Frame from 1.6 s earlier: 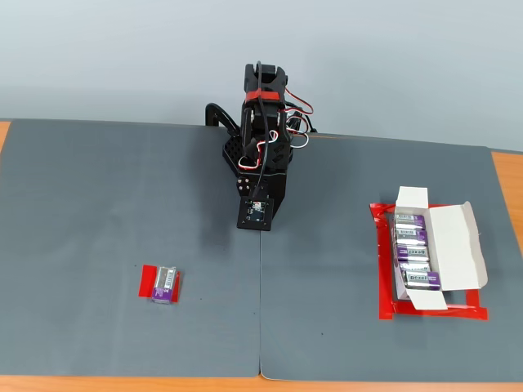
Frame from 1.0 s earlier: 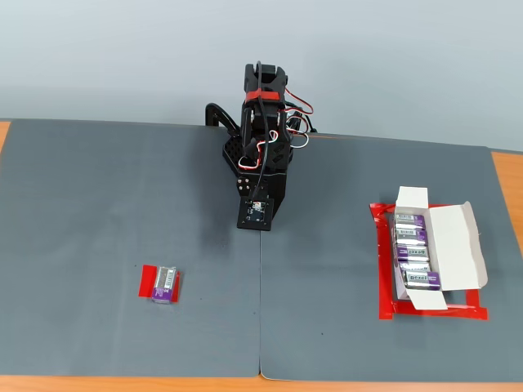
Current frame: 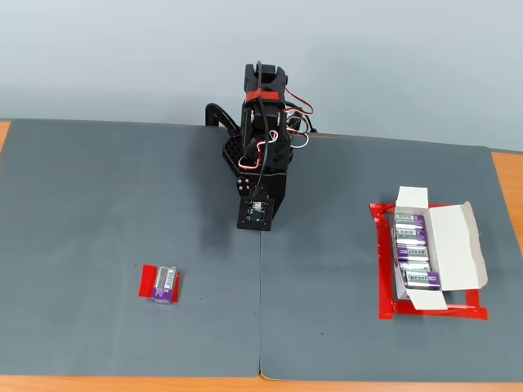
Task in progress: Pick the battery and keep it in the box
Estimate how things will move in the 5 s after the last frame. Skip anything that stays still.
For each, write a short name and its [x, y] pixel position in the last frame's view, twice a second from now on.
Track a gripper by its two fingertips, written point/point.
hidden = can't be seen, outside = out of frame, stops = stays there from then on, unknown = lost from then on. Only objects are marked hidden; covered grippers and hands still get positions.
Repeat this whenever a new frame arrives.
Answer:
gripper: [258, 230]/[258, 230] [258, 230]/[258, 230] [258, 233]/[258, 233] [258, 243]/[258, 243] [211, 251]/[211, 251] [189, 262]/[189, 262] [168, 271]/[168, 271] [164, 278]/[156, 276] [171, 286]/[147, 281] [177, 289]/[154, 283] [181, 288]/[158, 283]

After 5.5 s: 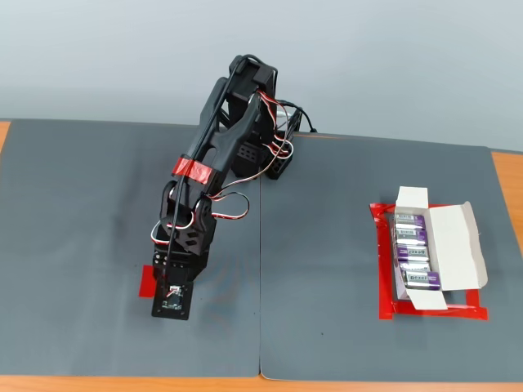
purple and silver 9V battery: hidden hidden hidden [196, 285] [276, 285] [341, 276] [379, 257] [417, 238] [423, 239] [422, 243] [420, 246]
gripper: [181, 288]/[168, 286] [181, 288]/[170, 286] [175, 290]/[163, 287] [186, 286]/[174, 282] [273, 290]/[261, 291] [357, 275]/[348, 279] [415, 238]/[410, 245] [419, 230]/[416, 237] [420, 236]/[418, 244] [420, 240]/[418, 248] [422, 238]/[418, 250]

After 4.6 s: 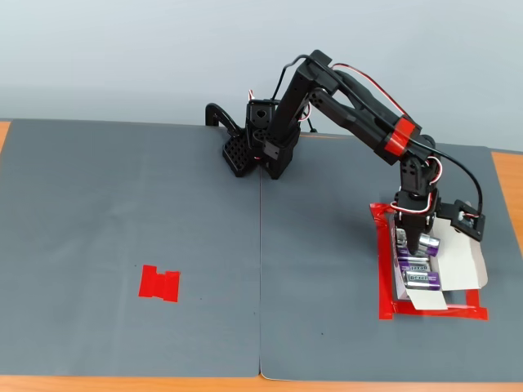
gripper: [421, 241]/[418, 248] [422, 238]/[418, 250] [422, 237]/[422, 238] [433, 233]/[433, 233] [373, 226]/[373, 226] [296, 221]/[296, 221] [261, 231]/[261, 231] [265, 242]/[265, 242] [263, 230]/[263, 230] stops

